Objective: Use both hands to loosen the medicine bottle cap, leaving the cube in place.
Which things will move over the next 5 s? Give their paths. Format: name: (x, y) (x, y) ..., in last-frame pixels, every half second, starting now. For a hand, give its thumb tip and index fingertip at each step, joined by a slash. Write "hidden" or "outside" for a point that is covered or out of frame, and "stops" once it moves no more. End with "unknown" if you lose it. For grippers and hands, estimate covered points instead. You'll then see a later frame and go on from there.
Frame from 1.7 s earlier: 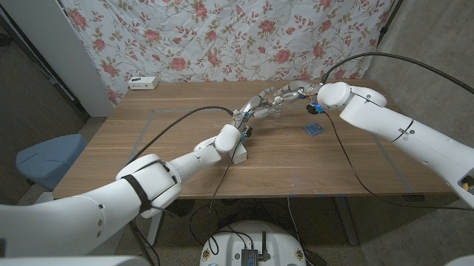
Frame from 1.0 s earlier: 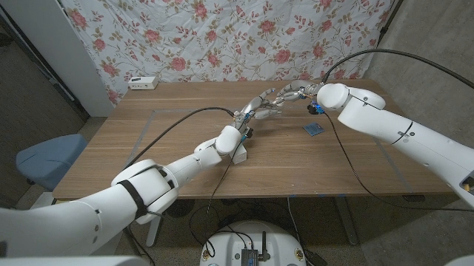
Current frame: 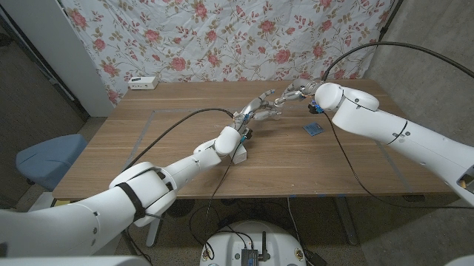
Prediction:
right robot hand: (276, 103)/(281, 97) (277, 102)/(281, 97) (278, 101)/(281, 96) (280, 101)/(281, 96) (281, 100)/(282, 97) (281, 101)/(282, 97) (282, 101)/(282, 98) stops

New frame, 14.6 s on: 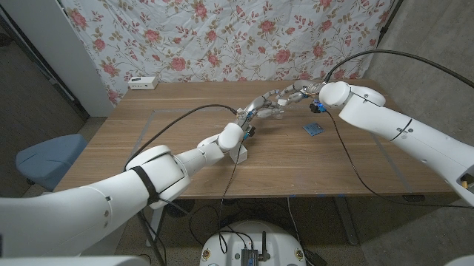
left robot hand: (284, 112)/(279, 92) (284, 112)/(280, 91) (284, 112)/(278, 90) (283, 110)/(278, 89) (283, 109)/(278, 88) (284, 109)/(278, 87) (284, 108)/(278, 86) (284, 107)/(277, 86) (283, 107)/(276, 84) stops
right robot hand: (287, 102)/(277, 98) (289, 102)/(278, 97) (291, 101)/(282, 93) (288, 99)/(286, 87) (285, 97)/(288, 86) (282, 94)/(289, 85) (279, 92)/(291, 83) (282, 90)/(293, 82) (283, 88)/(295, 82) (283, 86)/(295, 81) (278, 90)/(290, 83)

